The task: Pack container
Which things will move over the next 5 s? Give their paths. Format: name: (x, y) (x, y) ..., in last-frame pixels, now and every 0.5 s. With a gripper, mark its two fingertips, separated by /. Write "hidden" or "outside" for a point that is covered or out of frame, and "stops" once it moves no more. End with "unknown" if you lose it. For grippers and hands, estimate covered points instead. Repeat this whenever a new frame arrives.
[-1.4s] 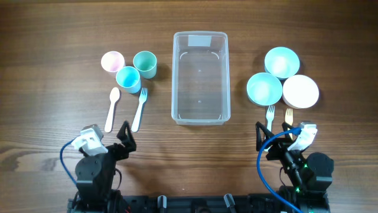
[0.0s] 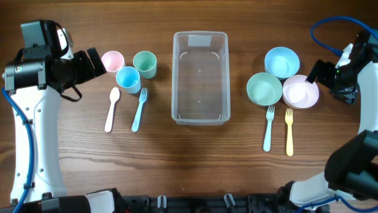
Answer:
pink bowl: (301, 92) (300, 92) (314, 69) (227, 65) (203, 64) (202, 62) stops
green bowl: (265, 89) (265, 89) (265, 89) (265, 89) (265, 89) (265, 89) (265, 89) (265, 89) (242, 69) (219, 56) (206, 56)
robot's right gripper: (309, 81)/(334, 96) (309, 95)/(323, 104) (322, 95)/(322, 95) (227, 56)/(227, 56) (215, 51)/(215, 51) (207, 47)/(218, 46) (293, 65)/(309, 71) (274, 99)/(282, 103) (280, 83)/(280, 83) (224, 47)/(224, 47) (216, 50)/(217, 50)

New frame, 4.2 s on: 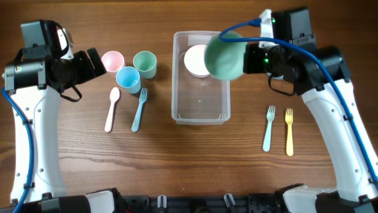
green bowl: (226, 56) (213, 56) (201, 56) (203, 59) stops
blue bowl: (282, 63) (282, 63) (282, 63) (282, 63) (281, 63) (279, 64) (243, 58) (198, 51) (205, 51) (204, 55) (203, 58)
robot's right gripper: (248, 55)/(248, 55) (217, 49)/(218, 49) (214, 51)/(221, 50) (285, 24)/(304, 27) (287, 66)/(300, 71) (291, 75)/(295, 77) (262, 38)/(262, 38) (213, 45)/(214, 45) (222, 51)/(222, 51) (217, 45)/(231, 43) (301, 65)/(319, 71)

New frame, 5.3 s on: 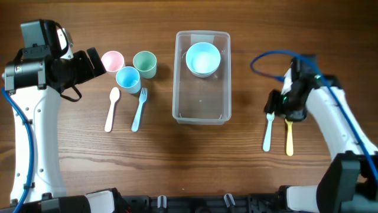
mint green fork: (269, 128) (269, 128) (267, 115) (234, 100) (204, 100) (201, 106) stops
yellow fork: (289, 132) (289, 132) (289, 132) (289, 132) (289, 132) hidden (289, 132) (289, 132) (282, 129) (244, 112) (206, 95)
robot's right gripper: (266, 111)/(280, 115) (264, 125)/(276, 129) (271, 124)/(272, 124) (216, 87)/(217, 86) (198, 95)/(199, 94) (194, 72)/(202, 59) (279, 98)/(297, 104) (288, 120)/(303, 127) (285, 127)/(295, 131) (284, 111)/(285, 111) (199, 91)/(200, 89)

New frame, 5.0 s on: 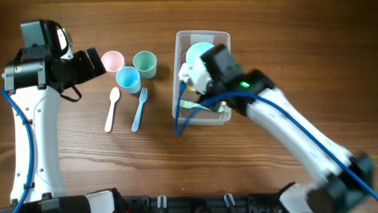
yellow fork: (206, 95) (203, 105) (201, 113) stops
blue cup: (129, 80) (129, 80) (129, 80) (129, 80) (129, 80) (129, 80) (129, 80) (129, 82) (172, 70) (199, 75) (200, 84)
robot's left gripper: (70, 78)/(100, 65) (70, 78)/(100, 65) (70, 78)/(100, 65) (73, 78)/(103, 65) (105, 69)/(135, 62) (103, 76)/(126, 66) (116, 91)/(128, 85) (120, 89)/(120, 89) (190, 78)/(190, 78) (189, 74)/(189, 74) (188, 79)/(192, 81)
robot's right gripper: (199, 91)/(200, 89) (197, 105)/(198, 103) (219, 56)/(251, 41) (313, 48)/(346, 62) stops

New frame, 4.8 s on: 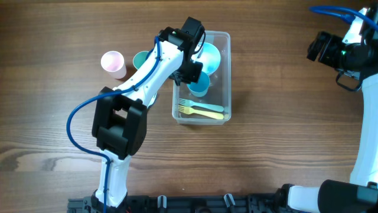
green cup: (145, 64) (145, 64) (145, 64) (145, 64) (148, 64) (157, 49) (184, 66) (203, 82) stops
pink cup: (113, 64) (113, 64) (113, 64) (113, 64) (113, 64) (113, 64) (113, 64) (113, 64) (113, 65) (113, 66) (136, 56)
robot's left gripper: (188, 81)/(190, 81) (184, 62)/(197, 66) (135, 46)/(151, 44) (133, 59)/(146, 55) (135, 68)/(143, 66) (137, 55)/(137, 55) (195, 71)/(195, 71) (178, 71)/(189, 74) (78, 65)/(101, 56) (99, 76)/(111, 71) (115, 72)/(115, 72)

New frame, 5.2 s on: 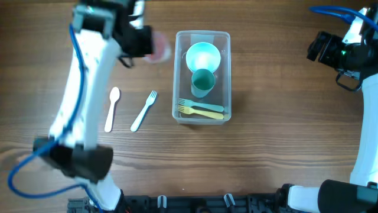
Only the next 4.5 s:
pink cup: (156, 47) (210, 78) stops
robot's left gripper: (141, 51)/(141, 51) (199, 75)/(199, 75) (188, 77)/(197, 80) (188, 81)/(197, 84) (199, 85)/(208, 84) (184, 74)/(200, 74) (84, 78)/(118, 68) (76, 75)/(109, 63) (127, 109)/(148, 110) (144, 113)/(151, 115)

